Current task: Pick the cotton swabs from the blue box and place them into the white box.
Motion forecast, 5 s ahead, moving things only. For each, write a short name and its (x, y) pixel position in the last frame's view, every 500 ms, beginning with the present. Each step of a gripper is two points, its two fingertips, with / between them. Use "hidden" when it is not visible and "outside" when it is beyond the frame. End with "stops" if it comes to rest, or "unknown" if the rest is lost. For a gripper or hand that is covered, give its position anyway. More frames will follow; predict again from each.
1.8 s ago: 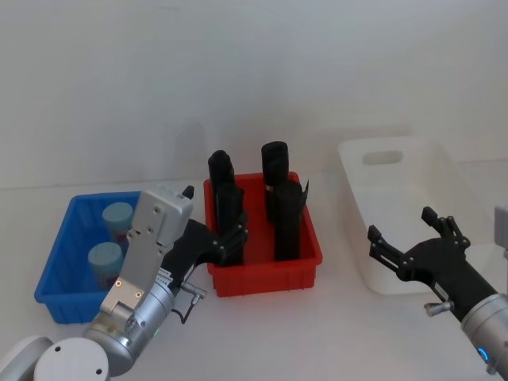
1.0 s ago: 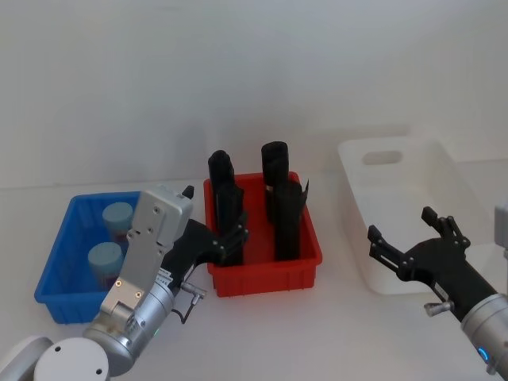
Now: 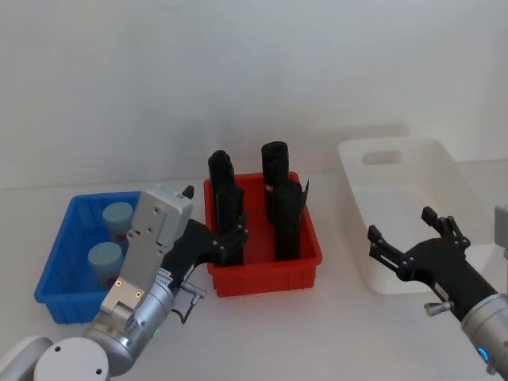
cotton swab jar with light blue lid: (107, 265) (107, 265) (107, 265) (107, 265) (107, 265) (106, 265) (105, 264) (108, 256) (112, 241) (139, 224) (179, 204)
robot's left gripper: (190, 193)/(241, 217) (179, 192)/(230, 214) (148, 200)/(197, 217) (114, 215)/(161, 228) (89, 233)/(135, 243) (74, 245)/(120, 254) (74, 251)/(118, 258) (87, 251)/(116, 256) (89, 231)/(119, 237) (114, 196)/(145, 207) (161, 176)/(189, 192)

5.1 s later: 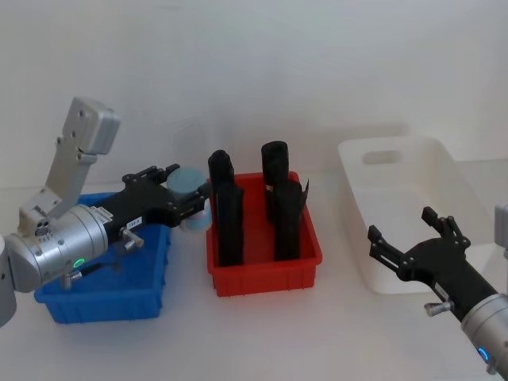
cotton swab jar with light blue lid: (190, 199) (236, 198) (257, 198) (263, 198) (265, 198) (265, 198) (265, 198) (265, 197) (266, 194) (274, 187) (304, 178)
robot's left gripper: (176, 173)/(204, 190) (229, 167)/(254, 189) (249, 166)/(273, 189) (255, 165)/(279, 189) (257, 165)/(281, 189) (258, 165)/(281, 189) (258, 165)/(281, 189) (258, 165)/(281, 189) (255, 163)/(284, 192) (251, 160)/(286, 196) (251, 160)/(286, 196)
robot's right gripper: (372, 230)/(423, 212) (372, 230)/(423, 212) (359, 234)/(409, 212) (327, 240)/(372, 209) (289, 246)/(328, 203) (271, 238)/(306, 194) (265, 228)/(298, 184) (257, 218)/(279, 185) (257, 212)/(275, 185) (264, 205)/(283, 179) (291, 194)/(311, 170)

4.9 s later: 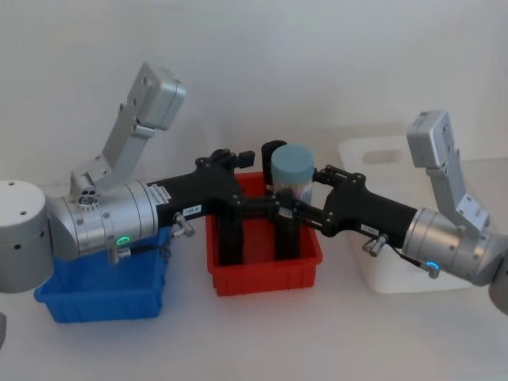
cotton swab jar with light blue lid: (292, 182) (337, 169) (374, 173) (402, 183) (396, 218) (409, 250) (411, 258) stops
robot's left gripper: (251, 160)/(286, 196) (251, 160)/(286, 196) (251, 160)/(286, 196) (251, 160)/(286, 196) (251, 160)/(286, 196) (251, 160)/(286, 196) (251, 160)/(286, 196) (243, 165)/(281, 200) (229, 172)/(271, 205) (213, 181)/(259, 210) (196, 190)/(246, 215)
robot's right gripper: (281, 197)/(301, 173) (324, 182)/(347, 162) (370, 175)/(396, 160) (390, 188)/(416, 177) (388, 195)/(416, 184) (383, 196)/(424, 179) (384, 194)/(425, 176) (380, 202)/(423, 183) (375, 215)/(420, 196) (372, 226)/(421, 207) (372, 230)/(423, 212)

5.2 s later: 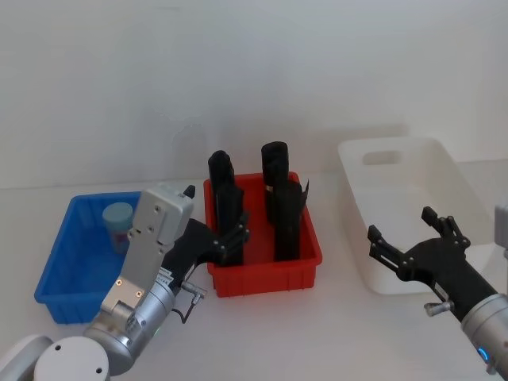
black garbage bag roll: (288, 220) (288, 220) (288, 220) (288, 220) (288, 220) (288, 220) (286, 220) (285, 213) (295, 187) (328, 155) (372, 151)
robot's right gripper: (372, 230)/(423, 212) (371, 229)/(422, 210) (352, 224)/(400, 203) (312, 215)/(355, 191) (288, 209)/(327, 185) (273, 208)/(311, 185) (267, 205)/(291, 190) (269, 198)/(289, 186) (278, 163)/(300, 150) (311, 131)/(335, 118) (359, 126)/(386, 114)

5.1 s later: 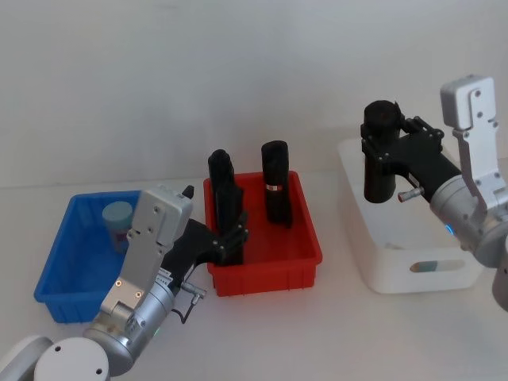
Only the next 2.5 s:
black garbage bag roll: (381, 152) (387, 196) (388, 214) (392, 218) (395, 221) (398, 225)
robot's right gripper: (367, 129)/(393, 117) (377, 140)/(408, 127) (368, 149)/(417, 128) stops

